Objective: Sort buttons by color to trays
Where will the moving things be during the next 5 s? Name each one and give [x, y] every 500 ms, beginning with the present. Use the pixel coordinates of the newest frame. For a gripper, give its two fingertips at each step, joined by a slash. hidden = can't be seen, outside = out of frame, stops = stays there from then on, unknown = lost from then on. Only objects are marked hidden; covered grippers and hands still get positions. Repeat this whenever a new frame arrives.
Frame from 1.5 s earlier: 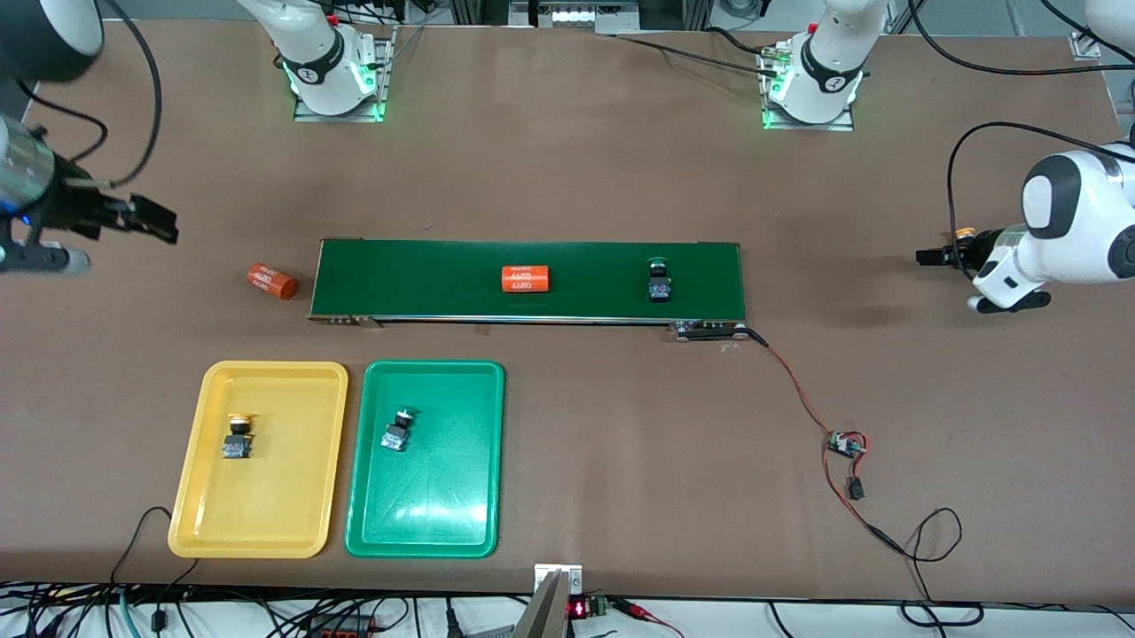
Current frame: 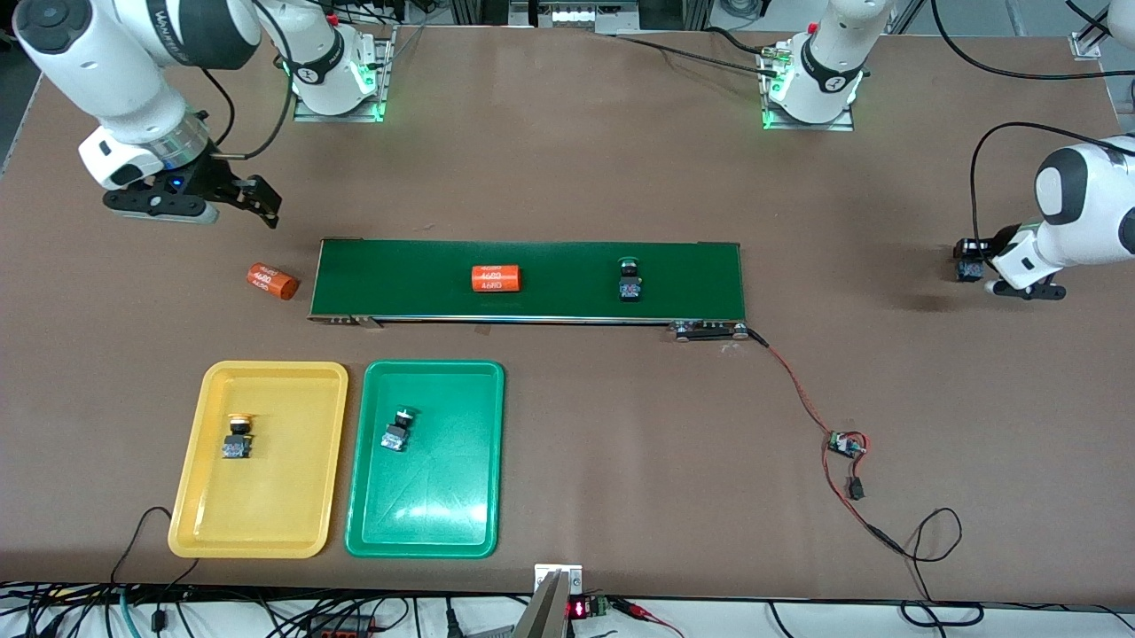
orange cylinder: [495, 278] [485, 278] [475, 278] [466, 278] [455, 278] [444, 278] [434, 278] [423, 278] [414, 278] [406, 276] [395, 276]
green-capped push button: [630, 280] [620, 280] [609, 280] [599, 280] [589, 280] [579, 280] [568, 280] [558, 279] [548, 278] [539, 278] [530, 278]
yellow-capped push button: [968, 260] [912, 285] [811, 294] [723, 277] [706, 279] [697, 281] [690, 282] [681, 282] [672, 282] [663, 282] [654, 282]
robot's left gripper: [956, 253]/[971, 254] [904, 278]/[920, 283] [798, 295]/[815, 300] [725, 275]/[743, 278] [702, 273]/[719, 277] [693, 272]/[709, 275] [686, 274]/[724, 282] [753, 321]/[804, 323] [871, 324]/[930, 317] [964, 294]/[1031, 289] [991, 256]/[1063, 251]
robot's right gripper: [216, 219]/[272, 224] [269, 210]/[323, 218] [331, 201]/[384, 205] [373, 208]/[424, 211] [381, 216]/[430, 220] [382, 217]/[431, 221] [392, 209]/[441, 217] [410, 216]/[460, 221] [434, 232]/[484, 233] [446, 231]/[495, 231] [455, 237]/[502, 238]

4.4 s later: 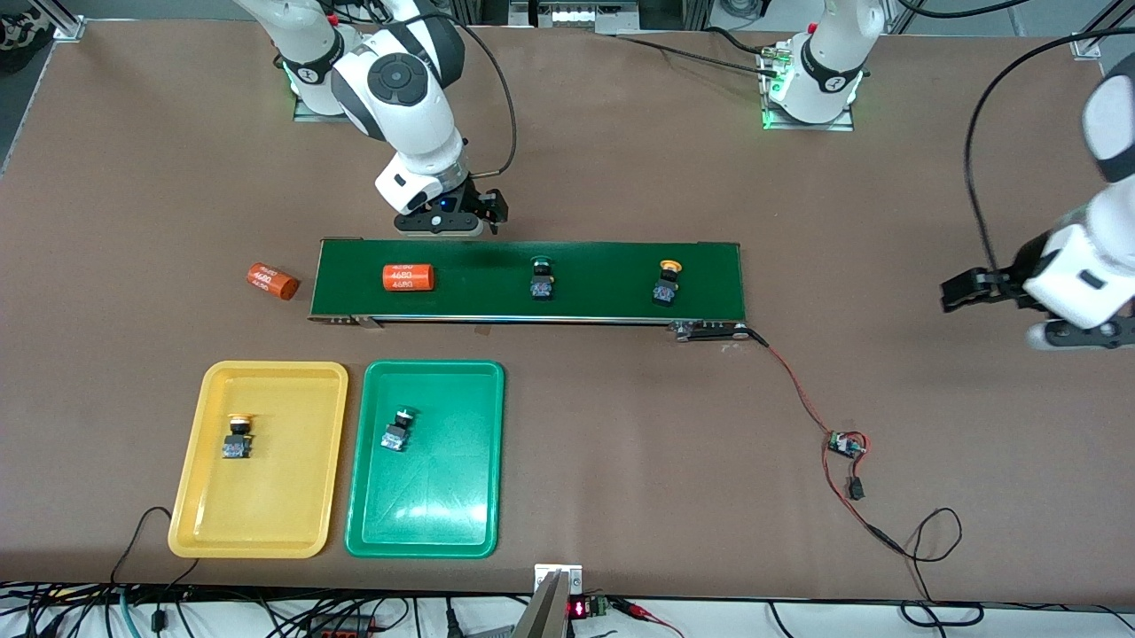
orange cylinder: [408, 276] [397, 276] [388, 276] [378, 276] [368, 276] [358, 276] [349, 276] [339, 276] [329, 276] [315, 276] [304, 281]
green-capped push button: [541, 278] [532, 278] [523, 278] [513, 278] [503, 278] [493, 278] [482, 278] [467, 288] [438, 316] [409, 369] [431, 405]
yellow-capped push button: [665, 282] [656, 282] [647, 282] [637, 282] [627, 282] [617, 282] [608, 282] [598, 282] [588, 282] [577, 282] [567, 280]
robot's left gripper: [949, 304]/[1016, 300] [993, 263]/[1064, 258] [972, 244]/[1044, 241] [960, 254]/[1030, 251] [957, 236]/[1031, 237] [948, 268]/[1019, 267] [944, 272]/[1016, 272] [966, 272]/[1037, 271] [987, 277]/[1056, 274] [948, 275]/[1017, 275] [963, 268]/[1033, 267]
robot's right gripper: [444, 231]/[493, 231] [453, 236]/[501, 236] [468, 245]/[515, 247] [468, 249]/[515, 250] [463, 255]/[509, 258] [464, 261]/[508, 264] [466, 270]/[494, 272] [459, 288]/[475, 290] [430, 308]/[449, 311] [401, 361]/[419, 365] [429, 403]/[446, 405]

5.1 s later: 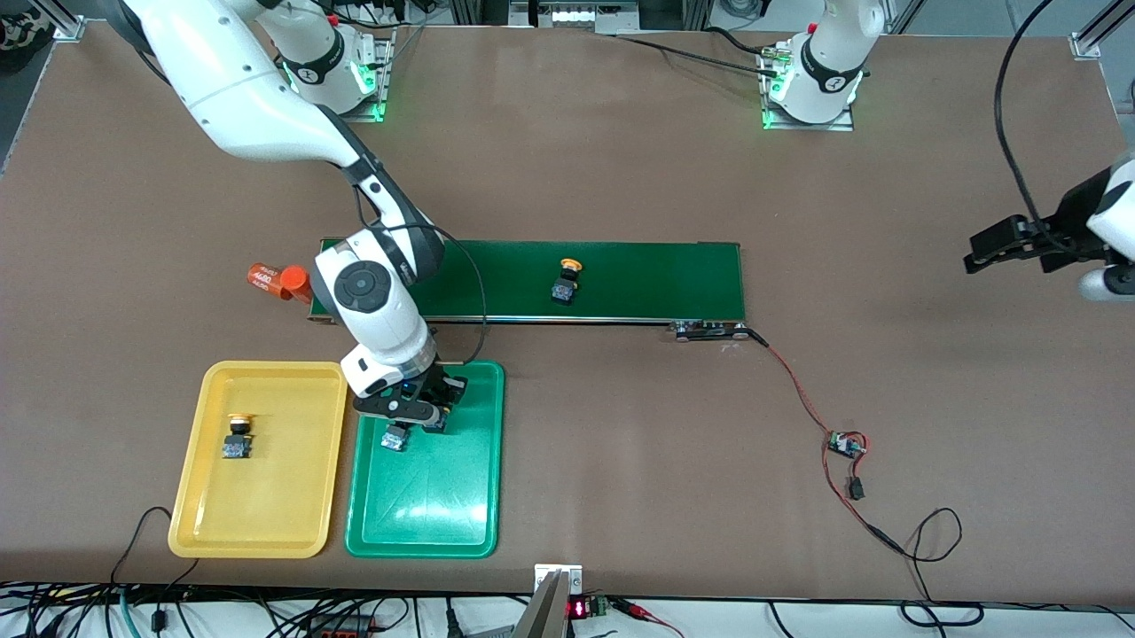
orange cylinder: [303, 282] [314, 266] [324, 251] [329, 245] [330, 242] [332, 239] [332, 239] [332, 239] hidden hidden hidden
yellow-capped push button: [566, 280] [555, 280] [545, 280] [534, 280] [524, 280] [514, 280] [502, 280] [492, 280] [482, 280] [472, 280] [462, 280]
robot's left gripper: [969, 266]/[1039, 266] [982, 254]/[1055, 254] [984, 251]/[1056, 250] [979, 243]/[1051, 240] [992, 237]/[1064, 233] [996, 233]/[1067, 223] [982, 248]/[1052, 239] [982, 257]/[1052, 248] [995, 260]/[1064, 252] [993, 256]/[1065, 255] [986, 253]/[1058, 253]
robot's right gripper: [432, 404]/[449, 407] [437, 408]/[457, 410] [422, 409]/[464, 414] [391, 400]/[440, 403] [335, 354]/[392, 357] [244, 315]/[307, 316] [258, 286]/[317, 288] [289, 271]/[342, 284] [356, 259]/[406, 271] [382, 258]/[431, 266] [395, 268]/[444, 274]

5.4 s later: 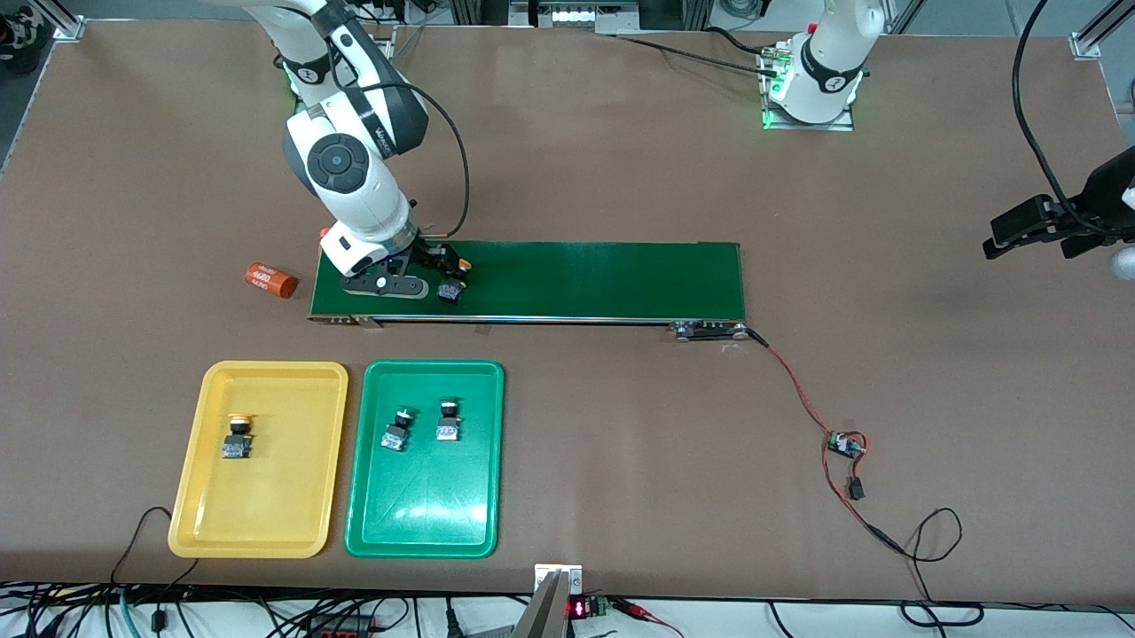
yellow-capped push button: [454, 280] [443, 280] [434, 279] [424, 279] [407, 282] [352, 304] [302, 338] [290, 377] [289, 395] stops
robot's right gripper: [395, 271]/[444, 275] [403, 279]/[451, 283] [403, 283]/[450, 287] [396, 291]/[431, 295] [398, 298]/[419, 301] [331, 324]/[356, 326] [279, 358]/[304, 360] [271, 400]/[295, 400] [272, 406]/[295, 406] [258, 406]/[303, 406] [220, 385]/[275, 390]

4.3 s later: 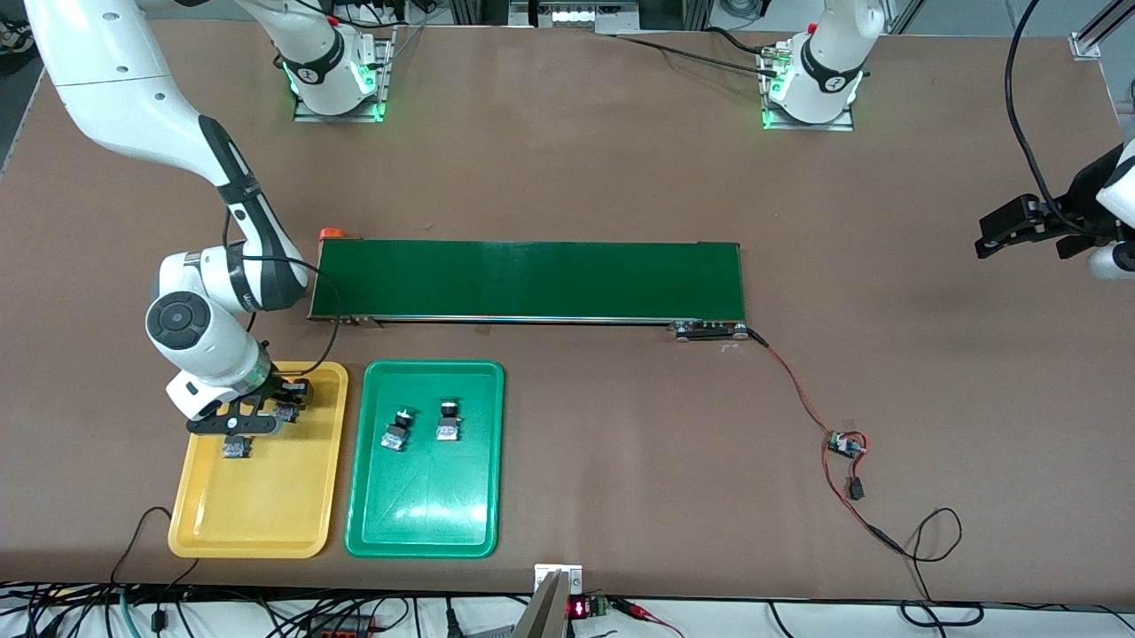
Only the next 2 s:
robot's right gripper: [262, 405]/[301, 405] [236, 400]/[289, 402] [186, 347]/[245, 355] [114, 261]/[183, 274] [69, 194]/[137, 209]

